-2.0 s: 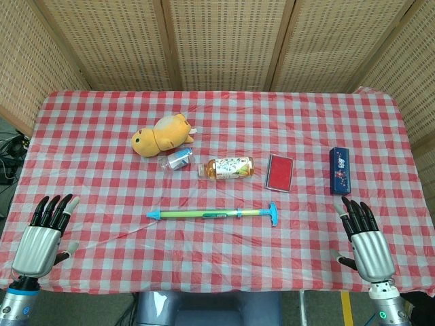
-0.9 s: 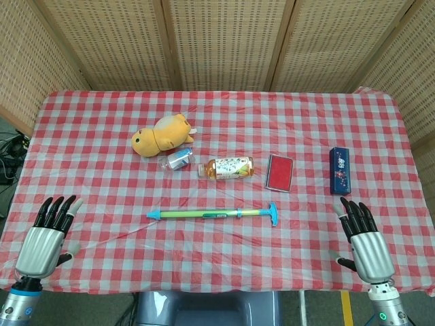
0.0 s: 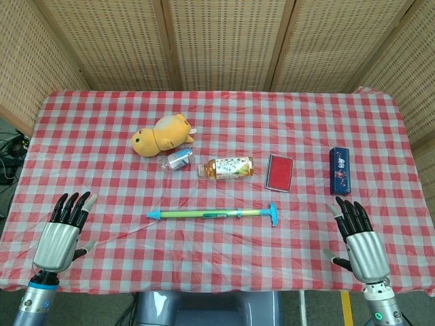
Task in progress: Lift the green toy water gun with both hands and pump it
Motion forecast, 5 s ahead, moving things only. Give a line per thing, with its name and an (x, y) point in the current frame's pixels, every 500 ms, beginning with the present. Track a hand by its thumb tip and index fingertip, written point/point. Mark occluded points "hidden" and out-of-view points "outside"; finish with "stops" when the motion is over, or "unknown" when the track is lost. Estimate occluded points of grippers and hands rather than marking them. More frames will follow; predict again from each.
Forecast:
green toy water gun: (214, 214) (214, 214) (214, 214) (214, 214) (214, 214) (215, 216) (218, 227) (211, 211) (203, 189) (196, 182) (194, 182)
left robot hand: (94, 241)/(96, 196) (90, 238)/(90, 192) (92, 238)/(91, 192) (91, 237)/(91, 190) (91, 236)/(91, 190) (92, 237)/(93, 191) (92, 236)/(92, 191) (101, 230)/(103, 185) (124, 211)/(132, 172) (142, 192)/(151, 159) (150, 184)/(158, 153)
right robot hand: (324, 251)/(328, 204) (285, 240)/(279, 213) (257, 232)/(250, 210) (255, 219)/(251, 201) (261, 217)/(259, 202) (266, 218)/(263, 204) (268, 219)/(266, 206) (267, 205)/(264, 192) (264, 187)/(264, 173) (259, 183)/(259, 169) (257, 183)/(257, 168)

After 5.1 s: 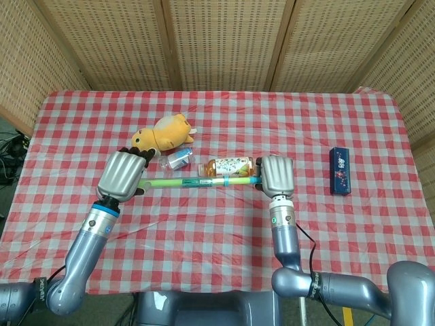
green toy water gun: (194, 183) (194, 183) (194, 183) (195, 183) (195, 185) (193, 186) (190, 185) (187, 182) (189, 177) (195, 178) (218, 181)
left robot hand: (150, 184)/(158, 153) (144, 185)/(153, 151) (138, 189)/(150, 143) (139, 193)/(152, 151) (139, 195)/(150, 164) (137, 195)/(146, 169) (127, 197)/(136, 172) (111, 198)/(119, 172) (97, 198)/(105, 173) (99, 197)/(109, 168) (98, 198)/(112, 154)
right robot hand: (258, 183)/(258, 168) (257, 183)/(258, 168) (258, 183)/(258, 169) (258, 184)/(258, 170) (258, 185)/(258, 171) (259, 184)/(259, 170) (265, 180)/(266, 166) (278, 174)/(280, 160) (296, 169)/(299, 154) (304, 170)/(308, 154) (310, 177)/(317, 146)

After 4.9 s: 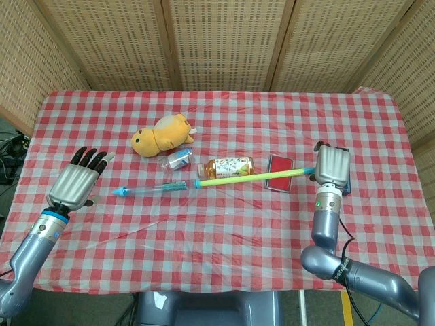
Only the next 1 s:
left robot hand: (99, 197)/(113, 153) (97, 203)/(104, 156) (80, 236)/(82, 190)
right robot hand: (311, 176)/(315, 149) (309, 181)/(322, 134) (305, 220)/(307, 173)

